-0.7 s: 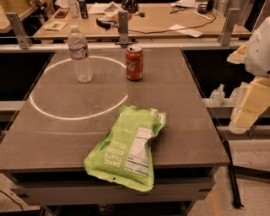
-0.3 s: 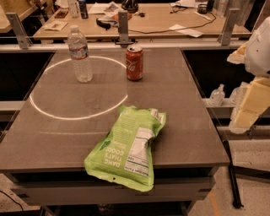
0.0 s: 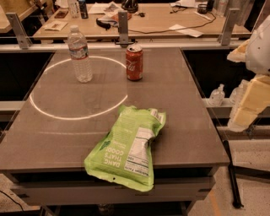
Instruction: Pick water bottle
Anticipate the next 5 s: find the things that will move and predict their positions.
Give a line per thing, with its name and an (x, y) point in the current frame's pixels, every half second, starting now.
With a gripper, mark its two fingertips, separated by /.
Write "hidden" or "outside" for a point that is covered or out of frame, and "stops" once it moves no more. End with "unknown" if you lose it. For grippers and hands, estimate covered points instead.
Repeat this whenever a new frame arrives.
robot gripper with yellow fingers: (234, 127)/(229, 57) (227, 116)/(238, 51) (201, 97)/(220, 40) (165, 73)/(188, 28) (150, 67)/(175, 25) (142, 73)/(170, 32) (126, 82)/(155, 44) (113, 88)/(142, 53) (107, 89)/(135, 57) (103, 83)/(129, 53) (97, 76)/(121, 49)

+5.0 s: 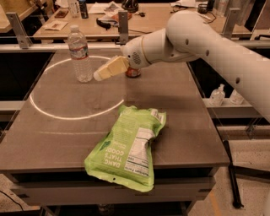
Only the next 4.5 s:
clear plastic water bottle: (80, 55) (80, 55) (80, 55) (80, 55) (80, 55) (80, 55) (80, 55) (80, 54) (78, 53) (80, 49)
robot gripper with yellow fingers: (97, 76)/(121, 49) (87, 73)/(110, 46) (82, 72)/(106, 45) (75, 75)/(102, 49) (63, 76)/(93, 53) (62, 69)/(89, 49) (61, 66)/(84, 48) (61, 62)/(79, 48) (66, 58)/(76, 49) (69, 54)/(78, 46)

